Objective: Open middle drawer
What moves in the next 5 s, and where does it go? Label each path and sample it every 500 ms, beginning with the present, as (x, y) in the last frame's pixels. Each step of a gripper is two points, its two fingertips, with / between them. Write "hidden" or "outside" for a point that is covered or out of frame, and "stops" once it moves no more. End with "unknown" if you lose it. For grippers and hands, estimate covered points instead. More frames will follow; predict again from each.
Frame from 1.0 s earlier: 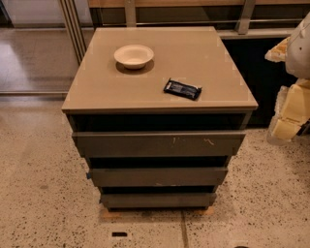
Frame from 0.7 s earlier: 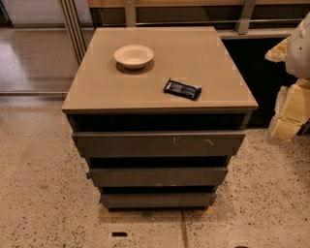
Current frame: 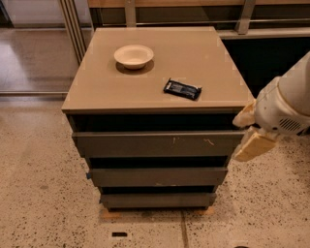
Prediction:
robot gripper: (234, 123)/(235, 157) (212, 165)/(212, 173) (204, 179)/(205, 183) (200, 188)/(201, 192) (193, 191)/(194, 194) (187, 188)/(188, 197) (189, 182)/(188, 207) (193, 172)/(193, 216) (196, 171)/(195, 216) (195, 170)/(194, 214) (195, 167)/(193, 212)

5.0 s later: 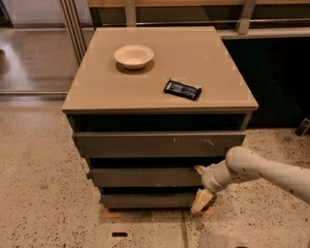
gray middle drawer: (158, 172) (158, 172) (158, 172) (158, 172) (158, 172) (158, 172) (158, 173) (158, 175) (158, 179) (158, 183) (158, 186)
robot gripper: (195, 167)/(193, 212) (195, 163)/(193, 208) (193, 162)/(192, 207) (190, 162)/(191, 207) (187, 162)/(189, 207) (187, 164)/(189, 208) (187, 165)/(189, 210) (187, 169)/(191, 216) (186, 177)/(193, 223) (187, 183)/(197, 231) (191, 187)/(202, 235)

